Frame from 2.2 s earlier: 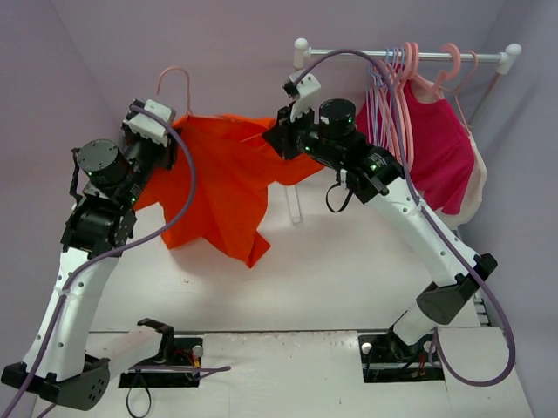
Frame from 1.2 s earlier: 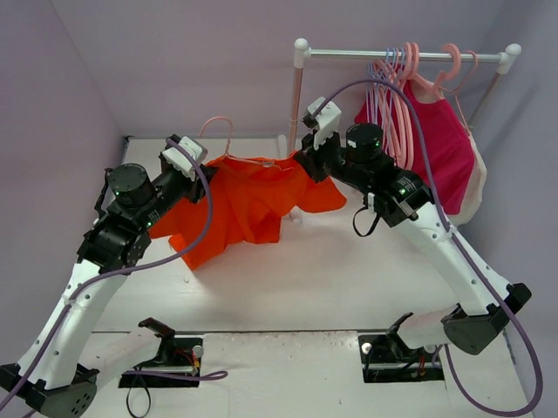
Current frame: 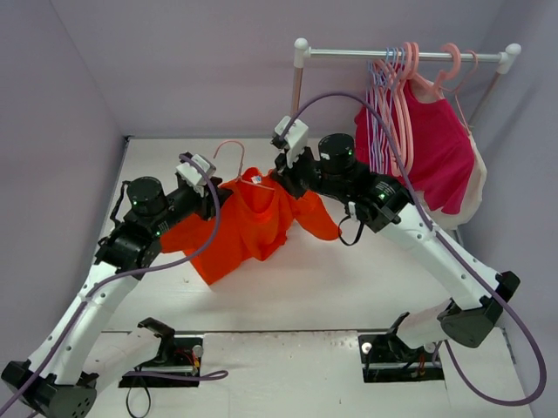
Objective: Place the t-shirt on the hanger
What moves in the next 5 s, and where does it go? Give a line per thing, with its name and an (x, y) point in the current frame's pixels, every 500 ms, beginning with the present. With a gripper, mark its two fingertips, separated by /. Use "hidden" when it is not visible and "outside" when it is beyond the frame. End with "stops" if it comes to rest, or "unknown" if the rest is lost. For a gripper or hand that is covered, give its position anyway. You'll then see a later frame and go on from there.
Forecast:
orange t-shirt: (244, 219) (247, 224) (247, 221) (245, 211) (250, 212) (257, 214) (262, 217) (261, 220) (257, 221) (259, 220) (258, 214)
thin pink hanger: (235, 189) (240, 192) (239, 189) (238, 177) (243, 178) (248, 180) (252, 184) (255, 186) (254, 186) (256, 187) (254, 177)
robot's left gripper: (224, 182)/(230, 188) (230, 183)/(236, 188) (227, 183)/(233, 188) (223, 167)/(230, 171) (231, 170)/(237, 175) (235, 171)/(241, 175) (237, 174)/(242, 179) (241, 177)/(246, 183) (246, 172)/(251, 178) (252, 177)/(255, 183) (238, 165)/(246, 177)
robot's right gripper: (269, 175)/(269, 175) (266, 182)/(266, 182) (275, 177)/(275, 177) (264, 170)/(265, 169) (267, 168)/(270, 166) (284, 161)/(290, 156) (318, 175)/(326, 163) (315, 190)/(321, 179) (304, 205)/(305, 200) (300, 204)/(300, 204) (298, 197)/(298, 196)

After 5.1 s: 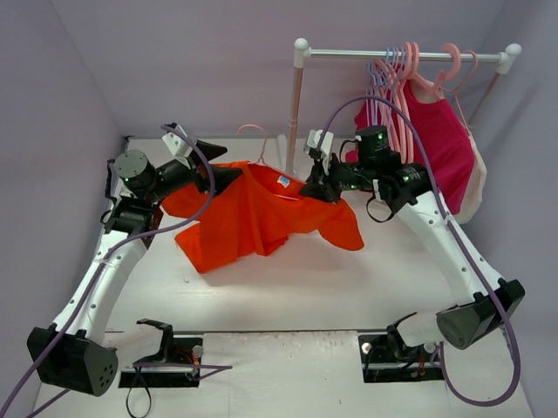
orange t-shirt: (258, 212) (260, 200) (259, 152) (288, 151) (326, 195) (336, 203) (332, 191) (325, 181) stops
thin pink hanger: (253, 174) (252, 157) (254, 99) (281, 95) (322, 135) (347, 136) (356, 116) (355, 101) (350, 104) stops
robot's left gripper: (229, 152)/(241, 169) (166, 120)/(192, 132) (104, 106)/(138, 110) (94, 112)/(129, 114) (106, 114)/(140, 116) (124, 126)/(155, 128) (128, 134)/(158, 136) (128, 147)/(158, 149) (136, 161)/(165, 162) (111, 167)/(143, 166) (93, 221)/(128, 218)
robot's right gripper: (299, 191)/(299, 191) (301, 185)/(301, 185) (297, 98)/(298, 98) (326, 128)/(326, 128) (365, 175)/(365, 175) (378, 177)/(378, 177) (366, 135)/(366, 135) (365, 121)/(365, 121) (351, 142)/(358, 142) (381, 119)/(422, 117) (430, 181)/(471, 195)

